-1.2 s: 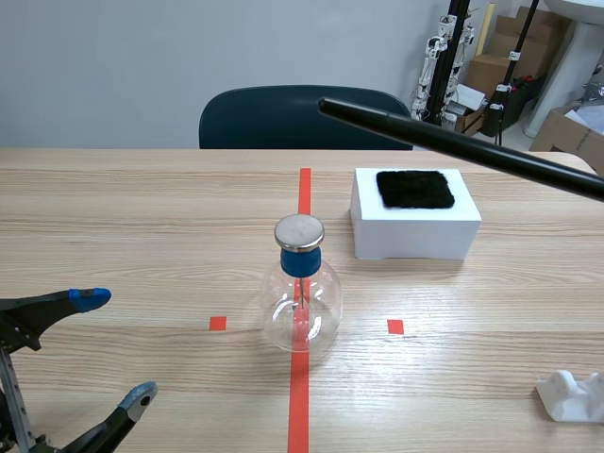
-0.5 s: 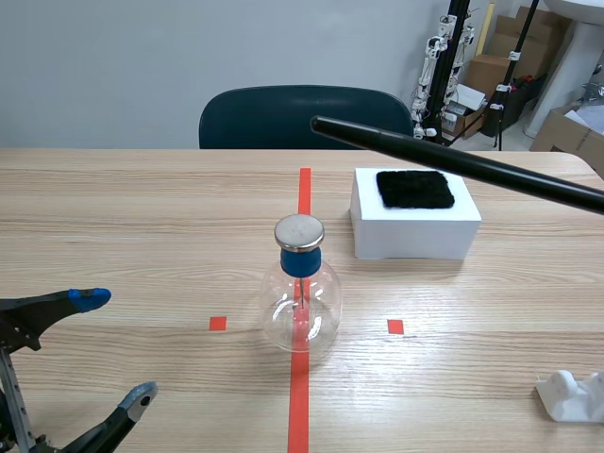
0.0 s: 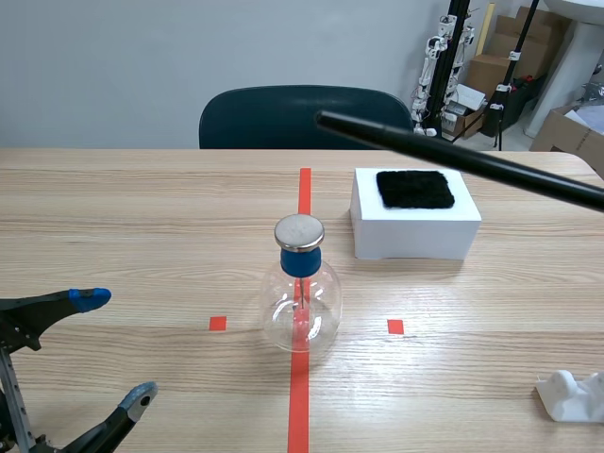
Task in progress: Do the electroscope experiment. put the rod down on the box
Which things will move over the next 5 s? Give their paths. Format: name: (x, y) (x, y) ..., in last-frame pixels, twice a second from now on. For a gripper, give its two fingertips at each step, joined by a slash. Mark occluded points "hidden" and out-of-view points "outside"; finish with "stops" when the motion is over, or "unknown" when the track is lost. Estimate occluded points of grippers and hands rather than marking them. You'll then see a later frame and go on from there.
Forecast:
black rod with red band: (472, 160) (539, 89) (570, 93) (590, 103) (589, 157) (575, 225) (562, 276) (552, 297) (547, 307) (540, 312) (529, 313)
robot's right gripper: outside outside outside outside outside outside (575, 319)/(586, 319) (552, 332)/(563, 332) (550, 326)/(561, 326) (539, 332)/(549, 332) (530, 333)/(541, 333)

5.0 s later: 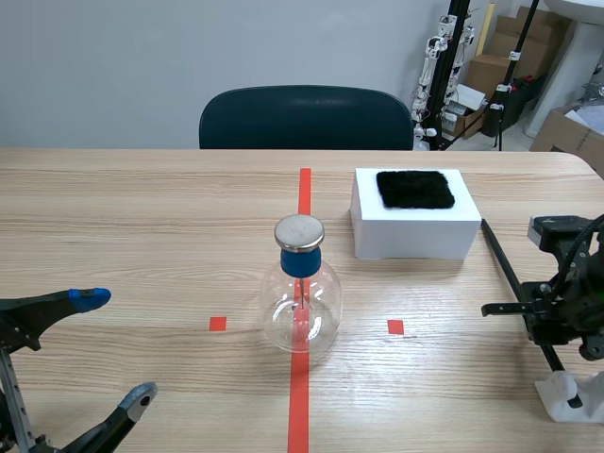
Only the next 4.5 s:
robot's right gripper: (530, 333)/(541, 333) (518, 330)/(580, 331) (524, 323)/outside (520, 317)/outside stops

